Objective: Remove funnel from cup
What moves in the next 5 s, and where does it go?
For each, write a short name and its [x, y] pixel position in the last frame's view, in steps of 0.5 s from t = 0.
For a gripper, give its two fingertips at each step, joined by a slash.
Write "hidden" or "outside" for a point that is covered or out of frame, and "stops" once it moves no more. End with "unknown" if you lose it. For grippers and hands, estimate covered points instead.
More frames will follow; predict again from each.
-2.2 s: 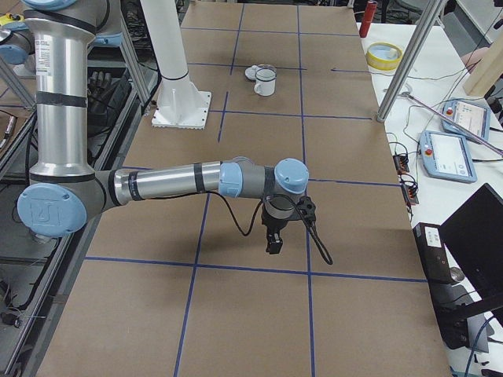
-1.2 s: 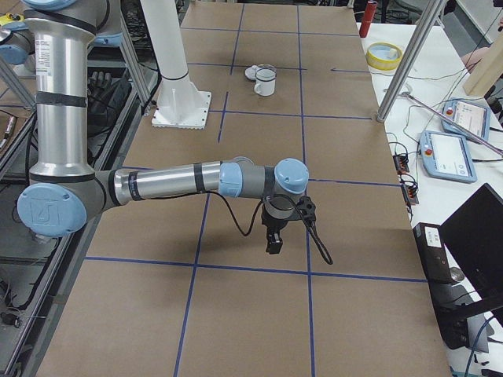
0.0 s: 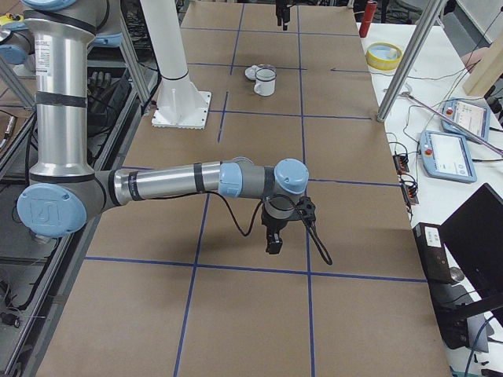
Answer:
clear funnel: [266, 71] [266, 71] [266, 71] [266, 71] [266, 71] [266, 71] [265, 72] [266, 68] [266, 63] [271, 59] [293, 60]
robot's left gripper: [281, 29]/[285, 33] [279, 45]/[286, 51] [277, 58]/[284, 67] [274, 68]/[281, 77] [271, 73]/[277, 81] [268, 77]/[272, 84] [268, 80]/[270, 84] [268, 81]/[269, 83] [269, 76]/[269, 77] [281, 61]/[282, 61] [307, 57]/[308, 57]

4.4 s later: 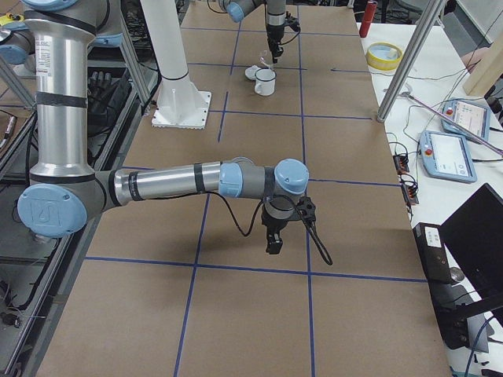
clear funnel: [267, 59] [289, 60] [311, 61] [322, 66] [320, 74] [319, 78] stops
robot's left gripper: [278, 63]/[278, 64] [303, 56]/[304, 56] [326, 61]/[327, 61] [332, 67]/[332, 67] [326, 73]/[327, 73] [322, 75]/[322, 75] [321, 75]/[322, 75] [312, 76]/[320, 74] [293, 65]/[303, 66] [274, 57]/[283, 62] [259, 61]/[268, 67]

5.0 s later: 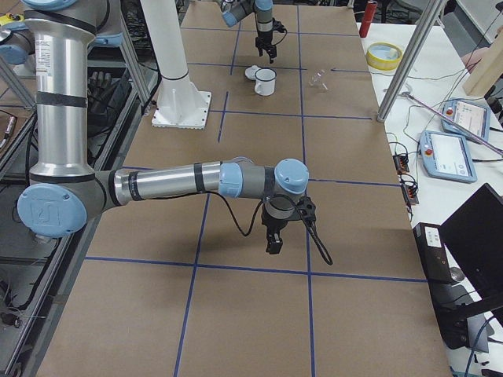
white lid with knob: [254, 73] [254, 73] [254, 73] [255, 72] [258, 65] [261, 58] [265, 57] [269, 60] [272, 63] [271, 66] [269, 67]
robot's left gripper: [260, 61]/[269, 67] [254, 63]/[263, 70] [251, 67]/[259, 74] [251, 69]/[258, 74] [253, 70]/[256, 73] [259, 58]/[263, 60] [265, 48]/[269, 51] [268, 54]/[272, 57] [271, 61]/[276, 64] [269, 67]/[273, 70] [266, 66]/[270, 70]

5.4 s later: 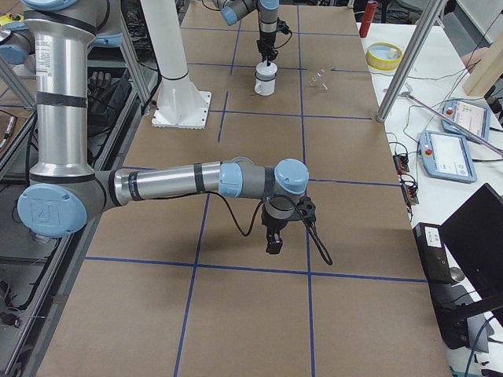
robot's left gripper: [265, 66]/[269, 69] [263, 68]/[267, 72] [262, 69]/[266, 72] [263, 69]/[266, 73] [263, 70]/[267, 74] [264, 71]/[268, 75] [264, 64]/[272, 72] [272, 41]/[278, 48] [286, 6]/[287, 14] outside outside

